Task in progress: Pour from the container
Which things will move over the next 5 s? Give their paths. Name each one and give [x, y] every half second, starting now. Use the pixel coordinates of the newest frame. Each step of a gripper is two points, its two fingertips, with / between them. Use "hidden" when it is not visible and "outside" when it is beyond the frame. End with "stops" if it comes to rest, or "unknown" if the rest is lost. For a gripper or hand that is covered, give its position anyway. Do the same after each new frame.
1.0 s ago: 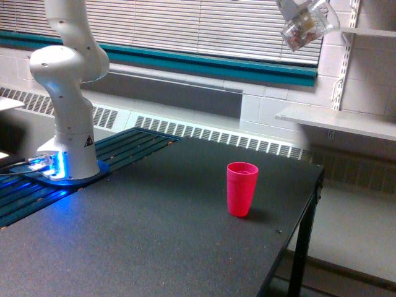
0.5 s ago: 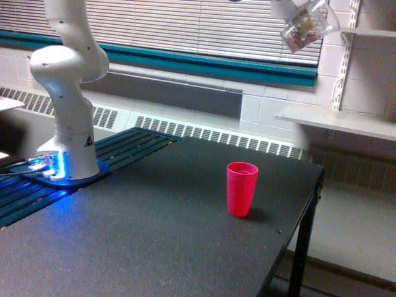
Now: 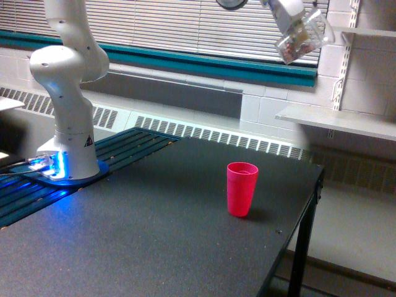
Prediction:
clear plastic cup: [304, 37] [289, 54] [264, 83] [241, 103] [228, 115] [215, 127] [213, 133] [212, 137] [212, 140] stops
red and white wrapped candies: [296, 50] [278, 67] [254, 96] [231, 114] [219, 126] [206, 137] [203, 141] [204, 145] [209, 148] [211, 149] [215, 151]
gripper: [302, 44]/[301, 44] [287, 60]/[286, 61] [260, 90]/[260, 90] [238, 110]/[238, 110] [223, 124]/[223, 124] [215, 131]/[215, 131] [210, 136]/[210, 137] [212, 140]/[212, 140] stops

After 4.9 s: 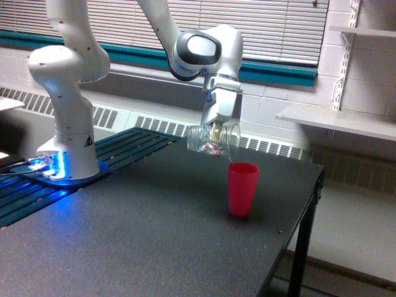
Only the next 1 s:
red and white wrapped candies: [212, 149] [230, 160] hidden

